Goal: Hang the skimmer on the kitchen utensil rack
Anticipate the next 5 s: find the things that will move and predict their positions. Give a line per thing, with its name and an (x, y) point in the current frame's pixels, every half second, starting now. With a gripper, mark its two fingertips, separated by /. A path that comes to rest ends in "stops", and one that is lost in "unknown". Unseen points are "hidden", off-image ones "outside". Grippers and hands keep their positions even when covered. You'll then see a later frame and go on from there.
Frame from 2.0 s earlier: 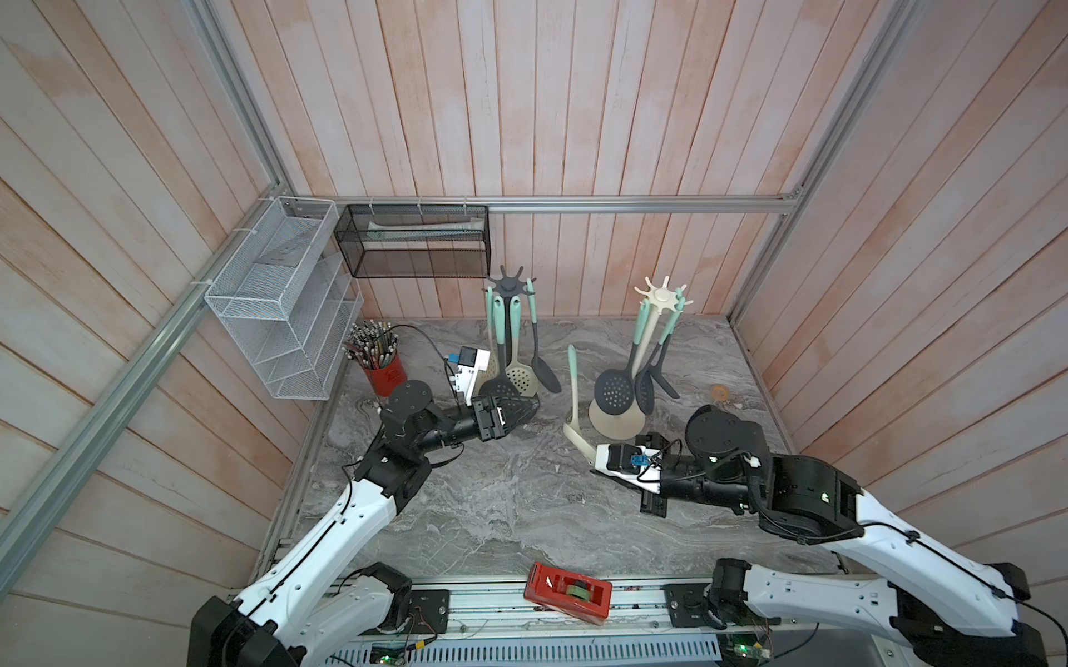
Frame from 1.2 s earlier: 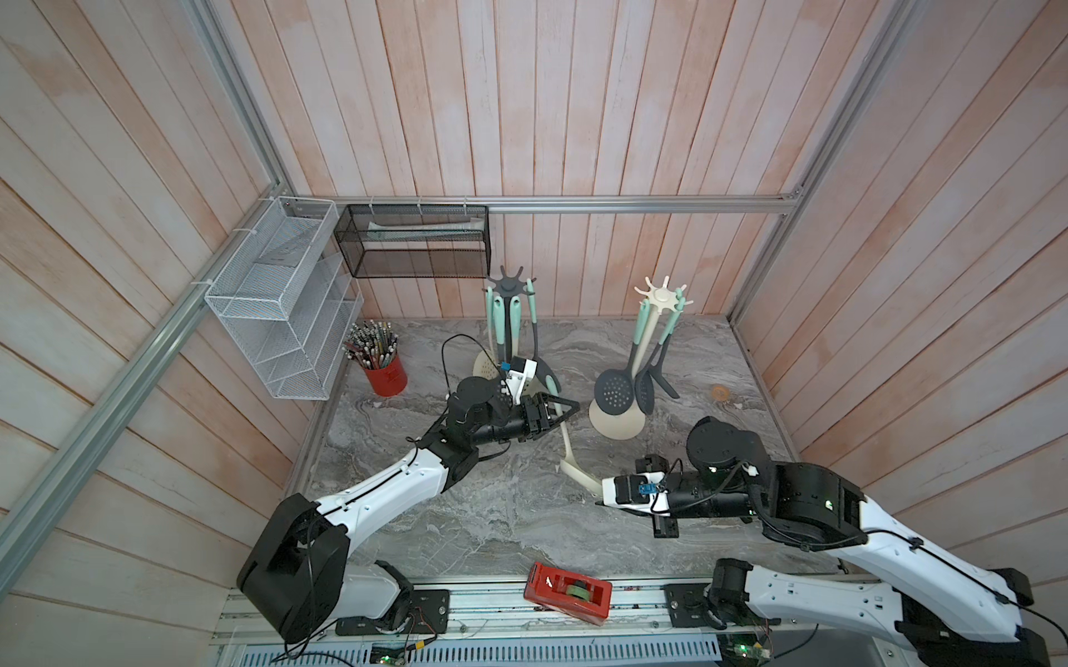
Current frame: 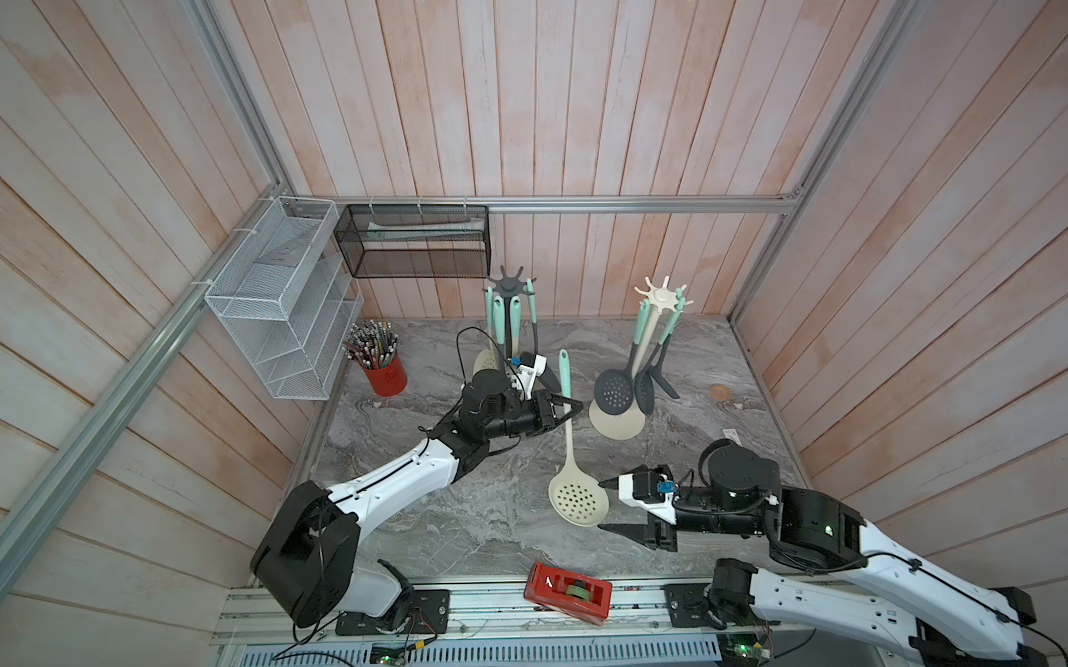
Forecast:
cream skimmer with mint handle: (572, 460) (568, 460) (569, 460) (571, 460) (574, 460) (575, 458) (576, 449) (580, 436) (585, 424) stops
robot's left gripper: (581, 407)/(582, 407) (580, 405)/(581, 405) (587, 402)/(588, 403) (595, 408)/(596, 409) (600, 411)/(600, 412) (600, 408)/(601, 409) (589, 387)/(601, 398) (582, 387)/(598, 393) (592, 390)/(601, 393) stops
robot's right gripper: (600, 524)/(601, 486) (607, 469)/(620, 442) (603, 453)/(608, 434) (592, 450)/(595, 432) (578, 447)/(580, 431) (572, 435)/(572, 432) (574, 422)/(574, 420) (579, 405)/(581, 404) (586, 404)/(589, 404) stops

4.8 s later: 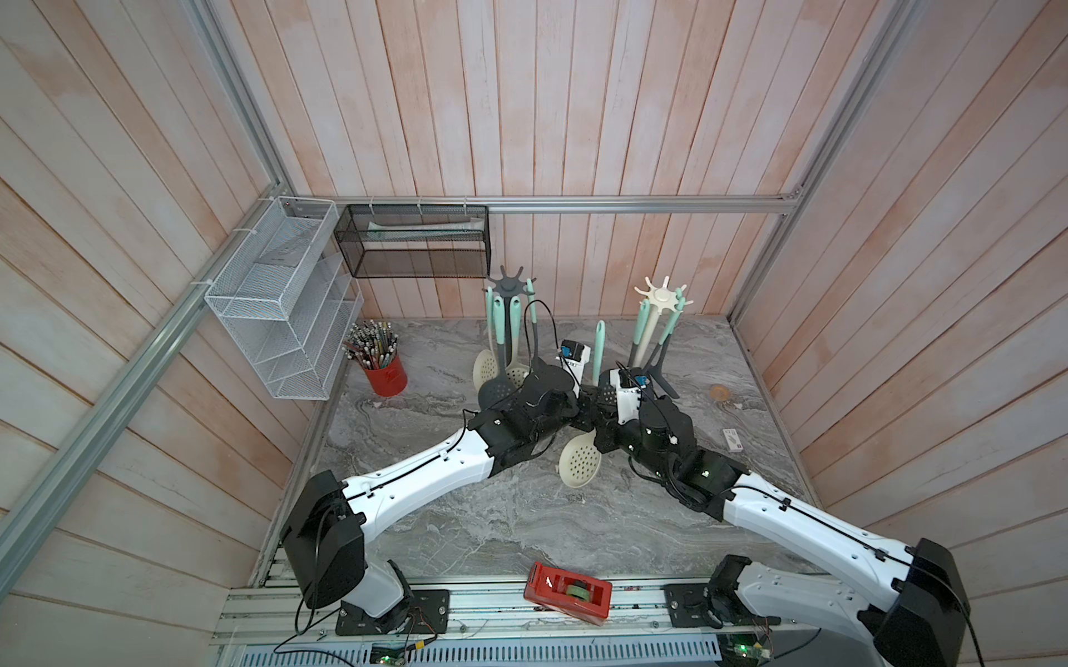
cream skimmer with mint handle: (586, 424) (579, 415) (578, 401) (581, 380) (590, 361) (595, 362) (597, 361) stops
robot's left gripper: (597, 391)/(600, 392) (588, 383)/(591, 383) (589, 375)/(592, 376) (593, 354)/(596, 355) (607, 331)/(610, 333) (613, 341)/(615, 343) (615, 340)/(617, 342) (610, 336)/(612, 337) (607, 333)/(609, 335) (611, 335)/(611, 336) (602, 328)/(604, 329)
robot's right gripper: (587, 406)/(590, 405) (586, 402)/(600, 398) (626, 400)/(644, 394) (666, 386)/(696, 378) (692, 387)/(720, 389) (691, 388)/(718, 391) stops

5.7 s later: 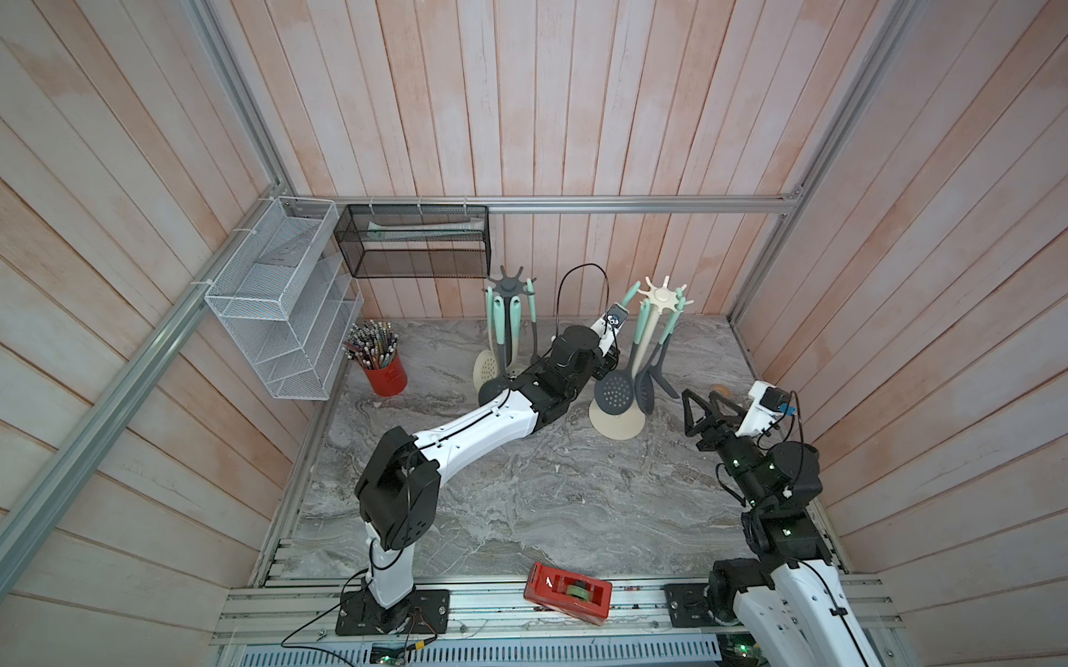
robot's left gripper: (605, 329)/(606, 330) (609, 334)/(610, 335) (603, 331)/(624, 347) (576, 339)/(607, 359) (466, 340)/(506, 345) (382, 395)/(418, 381) (377, 393)/(411, 385) (381, 407)/(422, 398) stops
robot's right gripper: (686, 391)/(711, 394) (687, 391)/(711, 394) (687, 392)/(712, 395) (679, 393)/(704, 400) (716, 385)/(740, 401) (728, 384)/(754, 403) (725, 391)/(754, 410) (718, 398)/(754, 414) (694, 396)/(733, 404) (681, 403)/(722, 408) (682, 401)/(723, 406)

